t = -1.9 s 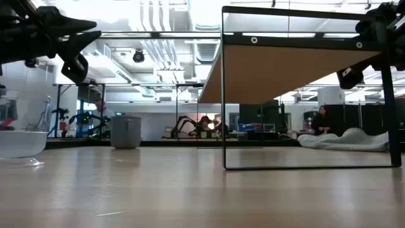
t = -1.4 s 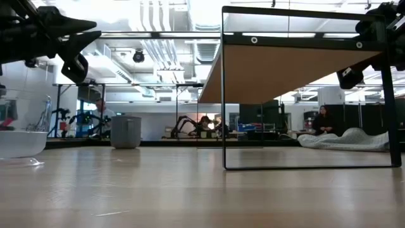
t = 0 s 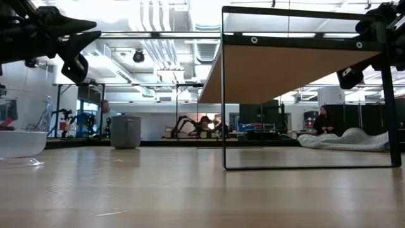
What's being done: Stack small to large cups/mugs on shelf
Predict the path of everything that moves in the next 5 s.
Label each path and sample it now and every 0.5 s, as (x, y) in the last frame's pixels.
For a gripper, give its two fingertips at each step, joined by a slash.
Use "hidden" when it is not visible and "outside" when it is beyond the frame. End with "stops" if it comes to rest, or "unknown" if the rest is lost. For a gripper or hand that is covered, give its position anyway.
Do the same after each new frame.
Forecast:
robot's left gripper: (100, 38)/(97, 32) (100, 38)/(97, 32) (98, 21)/(94, 16) outside outside outside outside outside outside (139, 1)/outside outside
robot's right gripper: (324, 60)/(323, 61) (325, 45)/(324, 46) (328, 20)/(328, 21) (326, 19)/(325, 20) outside outside outside outside outside outside outside

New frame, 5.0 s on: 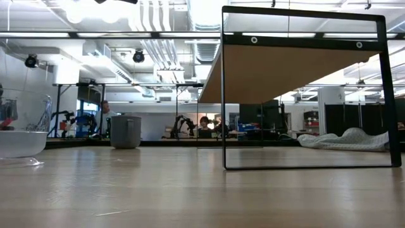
clear glass mug: (16, 128) (16, 128) (16, 128) (16, 128) (16, 128) (16, 128) (16, 128) (16, 128) (16, 128) (27, 116) (147, 36)
robot's left gripper: outside outside outside (90, 15)/(90, 10) (50, 25)/(46, 18) (39, 62)/(34, 58) (38, 91)/(32, 89) (42, 98)/(36, 96) (45, 107)/(39, 106) (51, 104)/(51, 104) (150, 35)/(150, 35)

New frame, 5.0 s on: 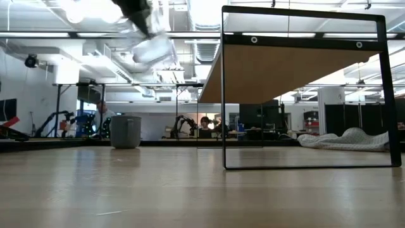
clear glass mug: (147, 36) (204, 3) (214, 12) (224, 22) (224, 23) (225, 30) (223, 46) (221, 57) (219, 66) (220, 68) (221, 69)
robot's left gripper: (150, 35)/(150, 35) outside (211, 17)/(211, 17) (211, 23)/(211, 23) (212, 21)/(212, 21) (211, 29)/(211, 29) (220, 44)/(220, 44) (213, 64)/(213, 64) (213, 67)/(213, 67) (216, 67)/(216, 67) (219, 66)/(219, 66)
robot's right gripper: outside outside (237, 9)/(241, 9) (229, 25)/(232, 24) (236, 13)/(239, 13) outside outside (264, 3)/(267, 5) (266, 31)/(270, 33) (250, 59)/(253, 61) (252, 68)/(252, 68)

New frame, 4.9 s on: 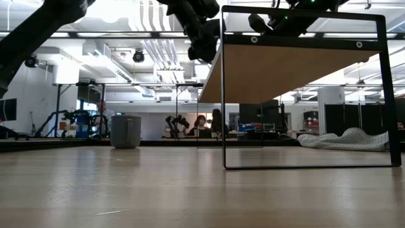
robot's left gripper: (219, 66)/(219, 66) (222, 65)/(222, 65) (222, 67)/(222, 67) (224, 67)/(224, 67) (225, 74)/(226, 73) (232, 69)/(234, 68) (234, 67)/(235, 66) (234, 66)/(236, 65) (234, 61)/(235, 60) (173, 50)/(174, 48) (143, 72)/(146, 72)
robot's right gripper: (253, 69)/(254, 70) (240, 79)/(240, 79) (241, 81)/(241, 81) (243, 92)/(243, 92) (244, 93)/(244, 93) (253, 87)/(253, 87) (263, 62)/(263, 62) (258, 64)/(260, 66) (256, 65)/(260, 69) (258, 67)/(262, 71) (268, 75)/(271, 79)

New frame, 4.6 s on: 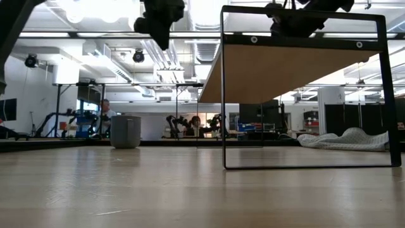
gray mug: (126, 132) (126, 132) (126, 132) (126, 132) (126, 132) (126, 132) (125, 132) (125, 132) (144, 125) (168, 65) (204, 22)
robot's left gripper: (165, 49)/(167, 48) (139, 82)/(142, 82) (139, 105)/(142, 105) (141, 115)/(144, 115) (140, 112)/(143, 113) (139, 114)/(142, 115) (139, 117)/(142, 117) (138, 123)/(139, 123) (145, 114)/(145, 114) (164, 53)/(164, 53) (198, 0)/(198, 0)
robot's right gripper: (261, 69)/(264, 73) (268, 76)/(272, 79) (272, 79)/(275, 82) (277, 82)/(280, 85) (278, 83)/(281, 86) (278, 83)/(281, 86) (278, 83)/(281, 86) (278, 83)/(281, 86) (278, 83)/(281, 86) (278, 83)/(281, 86) (275, 81)/(279, 84)

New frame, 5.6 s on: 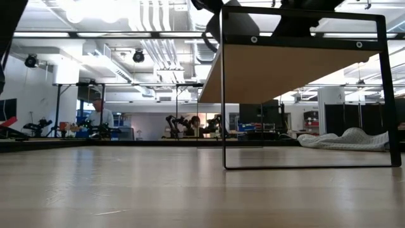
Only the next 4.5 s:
gray mug: (232, 28) (237, 37) (240, 38) (238, 43) (238, 46) (241, 47) (242, 48) (241, 51) (237, 48) (234, 50)
robot's left gripper: (225, 16)/(225, 16) (235, 29)/(235, 29) (238, 30)/(238, 30) (242, 28)/(242, 28) (240, 40)/(240, 40) (243, 38)/(243, 38) (250, 35)/(251, 33) (250, 37)/(251, 35) (240, 38)/(241, 35) (242, 25)/(242, 23)
robot's right gripper: (268, 50)/(269, 53) (270, 46)/(270, 46) (263, 58)/(263, 58) (260, 57)/(260, 57) (260, 57)/(260, 57) (260, 60)/(260, 60) (260, 61)/(260, 61) (262, 61)/(262, 61) (266, 64)/(266, 64) (266, 62)/(266, 62)

